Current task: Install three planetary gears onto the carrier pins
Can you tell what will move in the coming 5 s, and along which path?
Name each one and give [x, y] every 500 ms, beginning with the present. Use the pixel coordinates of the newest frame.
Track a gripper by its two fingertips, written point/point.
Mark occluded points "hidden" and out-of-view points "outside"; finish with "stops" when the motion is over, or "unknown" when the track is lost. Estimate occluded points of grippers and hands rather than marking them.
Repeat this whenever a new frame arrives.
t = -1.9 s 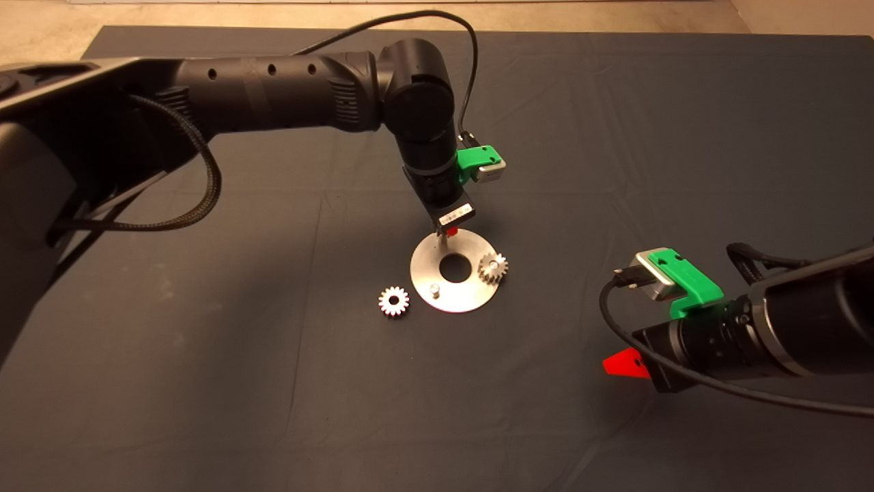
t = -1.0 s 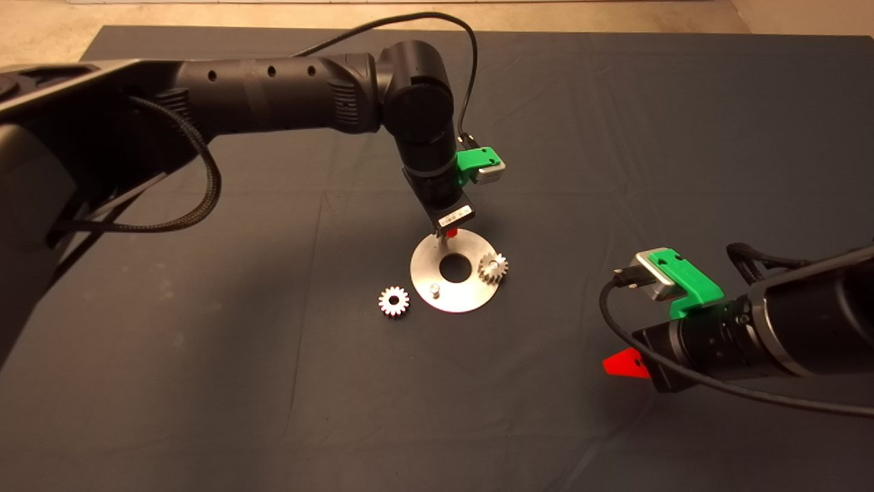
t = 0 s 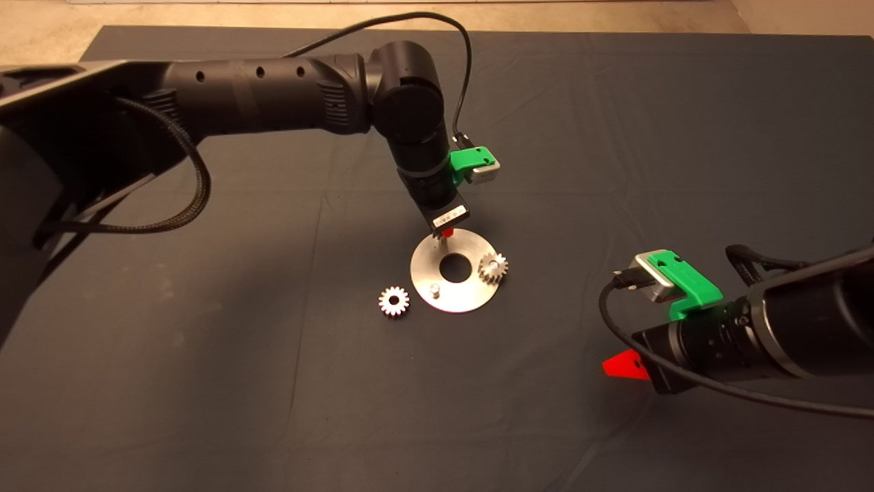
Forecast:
robot's right gripper: [610, 367]/[648, 356] [610, 367]/[648, 356] [610, 368]/[648, 357] [610, 370]/[647, 360] [610, 372]/[647, 361] [610, 372]/[647, 361] [610, 372]/[647, 361] [610, 372]/[647, 361] [609, 383]/[647, 372] [612, 387]/[650, 376] [616, 385]/[653, 375]

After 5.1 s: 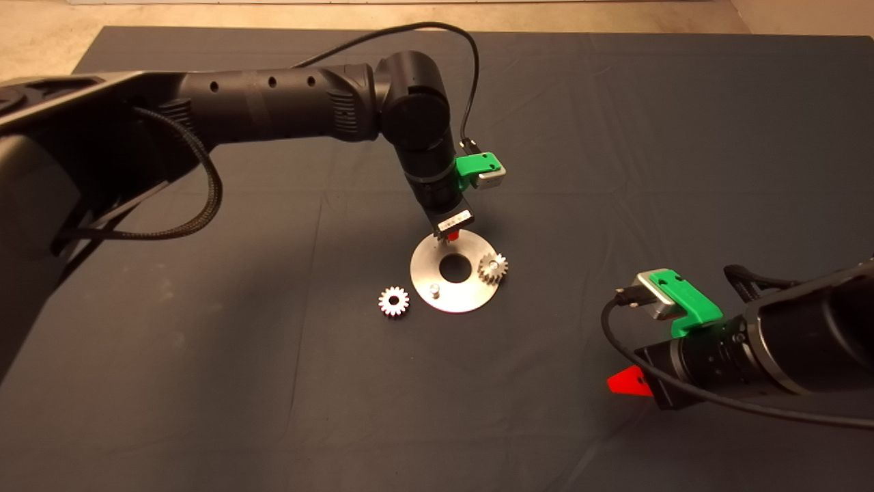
robot's left gripper: [445, 223]/[452, 235] [443, 223]/[451, 235] [444, 224]/[452, 236] [444, 223]/[451, 235] [440, 222]/[448, 234] [440, 222]/[447, 234] [440, 222]/[448, 235] [438, 220]/[448, 236] [435, 211]/[449, 233] [396, 194]/[412, 217] [395, 242]/[414, 268]

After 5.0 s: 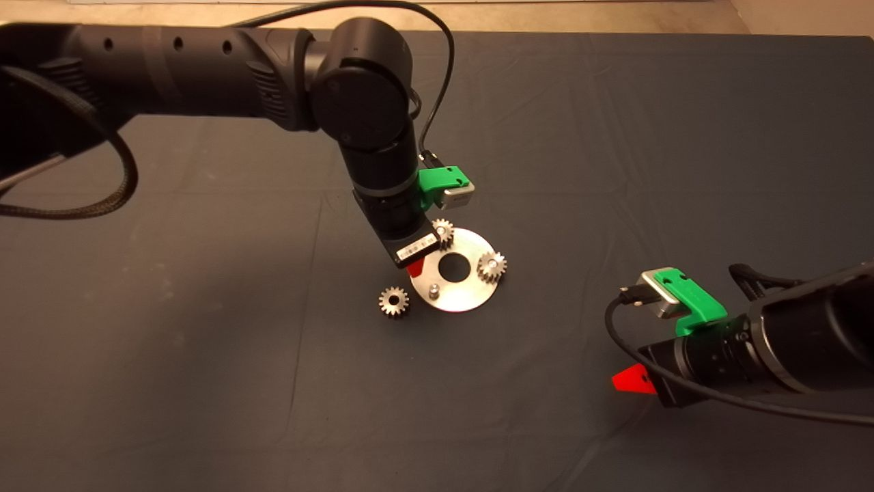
robot's left gripper: [395, 242]/[414, 268] [405, 252]/[426, 282] [403, 282]/[423, 313] [403, 280]/[423, 311] [408, 281]/[429, 311] [409, 288]/[429, 317] [405, 286]/[424, 313] [398, 278]/[417, 305] [390, 285]/[408, 311] [394, 293]/[412, 318] [392, 285]/[410, 311]

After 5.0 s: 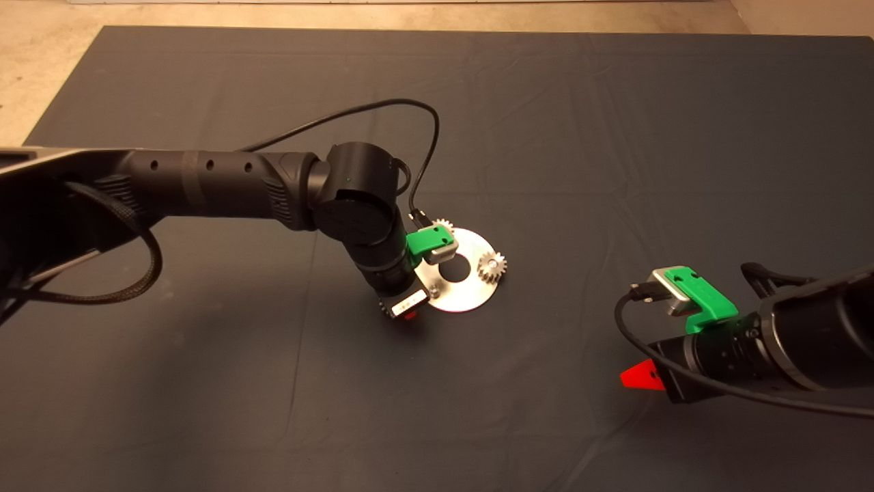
robot's left gripper: [392, 285]/[410, 311] [388, 283]/[406, 308] [387, 292]/[405, 316] [388, 293]/[405, 315] [390, 295]/[403, 313] [390, 296]/[403, 313] [391, 297]/[402, 312] [395, 303]/[403, 315] [401, 315]/[408, 326] [413, 287]/[421, 299] [420, 288]/[427, 299]

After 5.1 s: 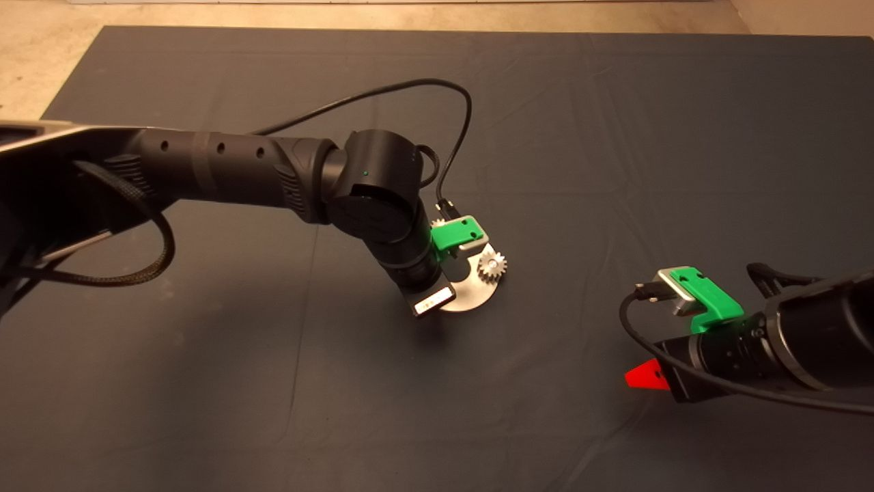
robot's left gripper: [424, 287]/[431, 298] [429, 280]/[436, 290] [435, 280]/[442, 291] [437, 278]/[445, 288] [437, 274]/[444, 285] [436, 278]/[443, 288] [435, 280]/[442, 290] stops

